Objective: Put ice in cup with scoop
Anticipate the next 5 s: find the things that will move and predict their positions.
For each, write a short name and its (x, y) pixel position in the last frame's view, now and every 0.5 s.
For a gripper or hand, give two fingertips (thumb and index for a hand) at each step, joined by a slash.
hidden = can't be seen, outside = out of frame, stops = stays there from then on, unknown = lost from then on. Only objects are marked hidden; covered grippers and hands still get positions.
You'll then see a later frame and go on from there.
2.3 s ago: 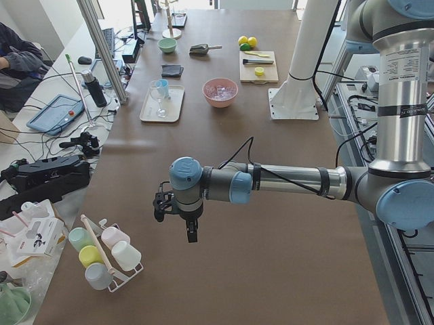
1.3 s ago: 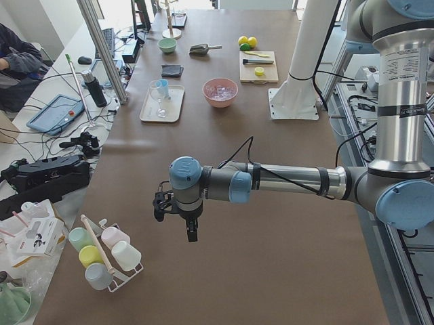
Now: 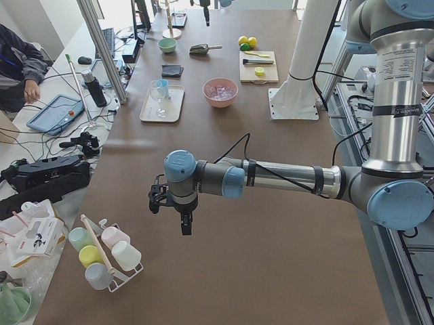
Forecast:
metal scoop: (203, 49) (203, 49) (203, 49) (203, 49) (203, 49) (203, 48) (204, 46) (205, 42) (207, 34) (210, 29) (221, 35)
person's hand: (26, 94)/(29, 102) (26, 94)/(29, 103) (26, 95)/(29, 103) (26, 95)/(29, 103) (26, 95)/(29, 103) (26, 95)/(29, 103) (26, 95)/(29, 103) (23, 84)/(24, 90) (12, 55)/(11, 55) (4, 37)/(0, 34) (5, 56)/(1, 63)
robot's left gripper: (188, 232)/(189, 208) (184, 220)/(187, 198) (183, 194)/(189, 175) (192, 165)/(202, 150) (197, 153)/(209, 140) (206, 140)/(220, 130) (209, 124)/(224, 117) (209, 115)/(224, 110) (208, 112)/(224, 111) stops
robot's right gripper: (208, 25)/(207, 20) (211, 38)/(211, 33) (214, 49)/(215, 43) (213, 51)/(215, 45) (214, 52)/(215, 47) (215, 52)/(216, 48) (216, 51)/(216, 50) (220, 42)/(220, 40) (220, 33)/(219, 32) (222, 29)/(220, 28) (230, 30)/(227, 28)

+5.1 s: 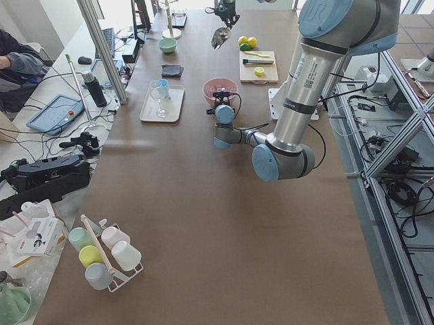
metal scoop: (222, 36) (221, 41) (220, 47) (220, 54) (220, 62) (220, 67) (218, 72) (217, 74) (216, 77) (215, 79) (214, 80)
robot's right gripper: (230, 29)/(228, 28) (230, 26)/(227, 26) (224, 33)/(221, 33) (223, 37)/(220, 37) (223, 44)/(220, 44) (222, 49)/(219, 49) (222, 52)/(219, 52) (222, 56)/(219, 56) (221, 60)/(217, 59) (220, 64)/(216, 64) (222, 67)/(218, 67)

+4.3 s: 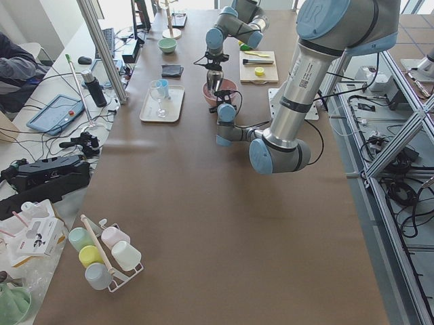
metal scoop: (215, 79) (214, 80) (214, 81) (214, 82) (214, 81) (214, 81) (214, 79) (214, 75) (211, 71) (202, 67) (193, 63)
robot's right gripper: (220, 62)/(216, 61) (221, 66)/(218, 66) (221, 69)/(218, 68) (220, 72)/(217, 71) (220, 72)/(217, 71) (221, 72)/(218, 70) (221, 74)/(218, 73) (221, 74)/(218, 72) (221, 68)/(218, 66) (214, 65)/(212, 63) (207, 64)/(204, 62)

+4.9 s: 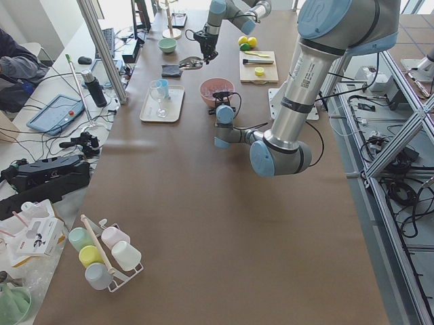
metal scoop: (194, 63) (188, 64) (182, 64) (180, 63) (178, 62) (177, 61) (177, 57) (180, 51) (185, 46) (195, 45) (201, 46)
robot's left gripper: (214, 111)/(228, 109) (210, 111)/(226, 110) (207, 114)/(222, 112) (201, 118)/(216, 115) (195, 126)/(211, 121) (185, 142)/(200, 134) (177, 160)/(192, 148) (176, 180)/(187, 163) (180, 202)/(188, 182) (185, 222)/(187, 199) (192, 233)/(191, 209)
robot's right gripper: (208, 64)/(206, 62) (202, 61)/(200, 59) (199, 61)/(198, 59) (199, 57)/(197, 55) (194, 54)/(193, 52) (192, 51)/(191, 49) (191, 49)/(190, 47) (193, 44)/(191, 42) (202, 43)/(202, 40) (211, 44)/(211, 42) (217, 51)/(217, 49)

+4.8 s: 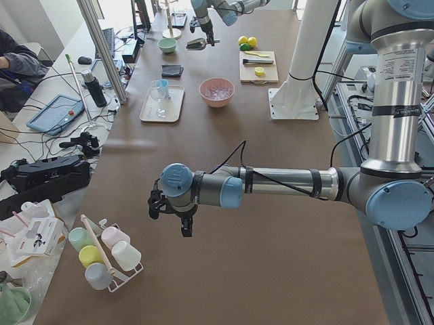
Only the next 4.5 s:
metal scoop: (200, 44) (203, 49) (207, 53) (210, 58) stops
robot's left gripper: (190, 231)/(190, 207) (193, 235)/(192, 210) (195, 239)/(193, 214) stops
robot's right gripper: (214, 47)/(214, 45) (221, 57)/(221, 54) (223, 60)/(223, 58) (223, 62)/(222, 56) (217, 56)/(218, 48) (206, 35)/(208, 29) (206, 14)/(207, 9) (211, 9)/(211, 4) (214, 10)/(214, 4) (215, 9)/(215, 4)

